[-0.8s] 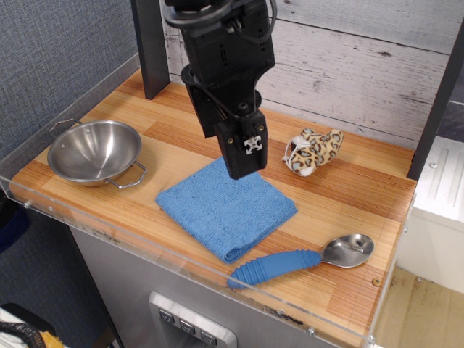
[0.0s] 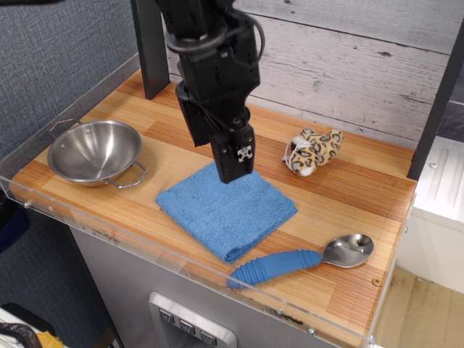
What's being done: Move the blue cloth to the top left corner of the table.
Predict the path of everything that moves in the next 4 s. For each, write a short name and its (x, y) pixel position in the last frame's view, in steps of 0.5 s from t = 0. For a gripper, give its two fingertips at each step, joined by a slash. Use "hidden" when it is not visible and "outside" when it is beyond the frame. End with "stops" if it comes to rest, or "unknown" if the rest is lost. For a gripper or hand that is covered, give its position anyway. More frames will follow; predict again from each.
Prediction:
blue cloth: (226, 208) (226, 208) (226, 208) (231, 194) (235, 180) (236, 159) (225, 136) (195, 124) (173, 120)
leopard plush toy: (313, 151) (313, 151) (313, 151) (314, 148) (316, 146) (318, 141) (320, 137) stops
black robot gripper: (202, 144)/(233, 180) (200, 171)/(231, 205) (206, 202)/(236, 235) (210, 188)/(241, 219) (215, 174)/(247, 203) (216, 154)/(248, 179) (206, 132)/(237, 154) (176, 123)/(207, 141) (153, 121)/(185, 137)

